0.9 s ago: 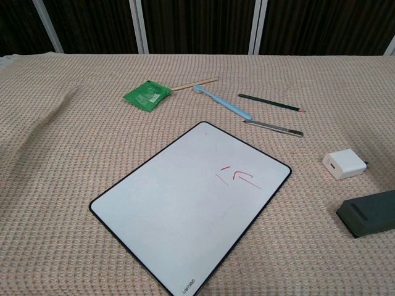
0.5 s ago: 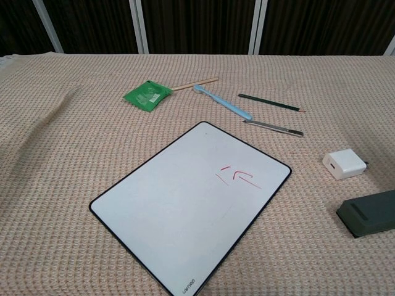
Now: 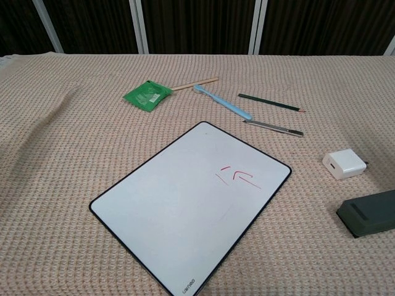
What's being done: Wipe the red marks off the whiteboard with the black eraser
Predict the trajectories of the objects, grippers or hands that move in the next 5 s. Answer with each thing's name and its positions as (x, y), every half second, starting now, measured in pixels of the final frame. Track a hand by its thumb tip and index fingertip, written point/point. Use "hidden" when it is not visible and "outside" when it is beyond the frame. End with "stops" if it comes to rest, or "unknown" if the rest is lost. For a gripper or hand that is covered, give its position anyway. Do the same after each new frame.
black eraser: (372, 213) (372, 213) (372, 213) (372, 213) (372, 213) (372, 213) (371, 213) (351, 189) (286, 157) (229, 156) (218, 164)
right robot hand: outside outside outside (394, 204)/(351, 147) (394, 224)/(350, 171) (394, 232)/(352, 186) (388, 230)/(353, 197) (359, 203)/(333, 178) (288, 169)/(266, 147) (237, 165)/(211, 144) (223, 174)/(200, 153)

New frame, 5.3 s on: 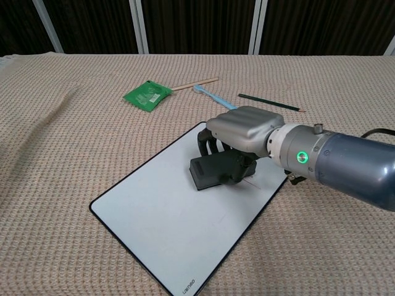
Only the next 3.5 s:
black eraser: (223, 168) (242, 183) (249, 170) (273, 145) (336, 144) (370, 172) (369, 192) (360, 201)
right robot hand: (222, 179)/(204, 157) (243, 197)/(223, 172) (250, 184)/(229, 159) (277, 157)/(255, 133) (344, 157)/(317, 131) (379, 186)/(353, 157) (382, 211)/(346, 166) (382, 224)/(330, 161)

